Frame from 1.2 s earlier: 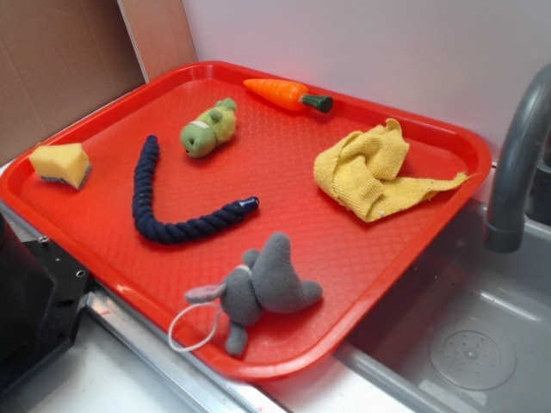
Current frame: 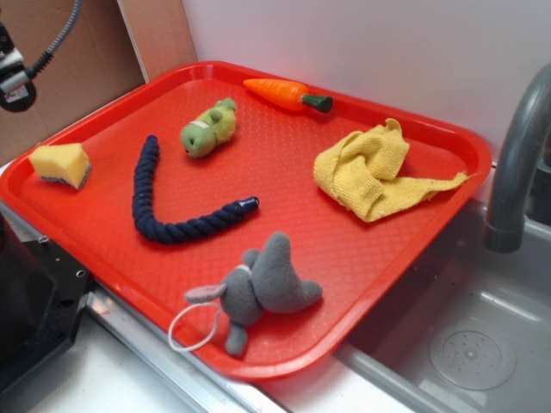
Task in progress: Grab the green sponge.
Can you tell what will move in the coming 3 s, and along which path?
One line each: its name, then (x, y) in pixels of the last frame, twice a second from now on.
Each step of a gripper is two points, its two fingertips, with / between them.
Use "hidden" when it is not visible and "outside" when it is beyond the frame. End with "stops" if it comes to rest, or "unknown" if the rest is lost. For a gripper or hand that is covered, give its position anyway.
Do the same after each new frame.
yellow sponge with dark scouring pad: (61, 165) (61, 165) (61, 165) (61, 166) (61, 165) (63, 163) (82, 160)
robot's right gripper: (3, 62)/(31, 97) (4, 62)/(32, 97) (33, 91)/(45, 128) (71, 155)/(67, 192) (75, 126)/(68, 162) (65, 143)/(53, 177) (86, 157)/(77, 178)

